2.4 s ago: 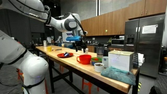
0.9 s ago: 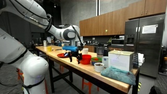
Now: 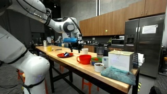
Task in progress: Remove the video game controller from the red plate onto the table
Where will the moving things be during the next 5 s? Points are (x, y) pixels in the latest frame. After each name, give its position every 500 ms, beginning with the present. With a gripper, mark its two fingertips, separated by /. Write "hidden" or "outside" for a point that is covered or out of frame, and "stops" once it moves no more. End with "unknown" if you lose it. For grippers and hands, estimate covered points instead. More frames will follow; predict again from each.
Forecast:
gripper: (79, 56)/(72, 55) (78, 43)/(71, 43) (75, 43)/(69, 43) (72, 44)/(66, 43) (68, 46)/(63, 44) (65, 49)/(60, 46) (63, 49)/(57, 47) (61, 51)/(55, 48) (61, 52)/(55, 50) (61, 53)/(55, 50) (62, 53)/(57, 51)

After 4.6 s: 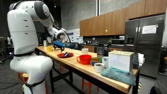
gripper: (61, 53)/(55, 51) (64, 53)/(58, 52) (66, 53)/(60, 52) (65, 54)/(59, 53) (69, 52)/(63, 53) (68, 52)/(62, 52) (66, 51)/(60, 52) (68, 51)/(63, 53) (68, 53)/(63, 55) (68, 53)/(63, 55) (72, 49)/(67, 51)

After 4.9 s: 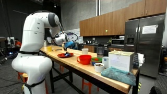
blue and white video game controller: (67, 55) (67, 55) (65, 55) (65, 55) (65, 55) (65, 55) (66, 55) (66, 55) (65, 55) (65, 55) (64, 55)
gripper: (71, 49)/(67, 52) (71, 50)/(67, 52) (69, 52)/(65, 54) (70, 49)/(65, 51) (68, 49)/(63, 50) (64, 51)/(58, 51) (65, 53)/(59, 53) (69, 50)/(64, 51) (69, 51)/(63, 52) (67, 53)/(61, 54) (64, 54)/(58, 54)

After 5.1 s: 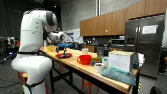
blue and white video game controller: (64, 55) (64, 55) (64, 55) (64, 55) (63, 55) (63, 55) (64, 54) (67, 50) (71, 49) (70, 51) (67, 55)
gripper: (64, 54)/(58, 54) (67, 53)/(61, 54) (67, 52)/(62, 54) (67, 54)/(61, 56) (65, 56)/(60, 57) (65, 56)/(61, 57) (67, 55)/(63, 56) (70, 50)/(66, 52) (74, 49)/(70, 51) (75, 51)/(71, 53) (70, 57)/(66, 58)

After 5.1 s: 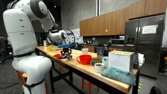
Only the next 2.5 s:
blue and white video game controller: (66, 56) (66, 58) (65, 60) hidden hidden hidden
gripper: (70, 57)/(65, 58) (70, 57)/(65, 58) (72, 55)/(66, 56) (74, 53)/(68, 54) stops

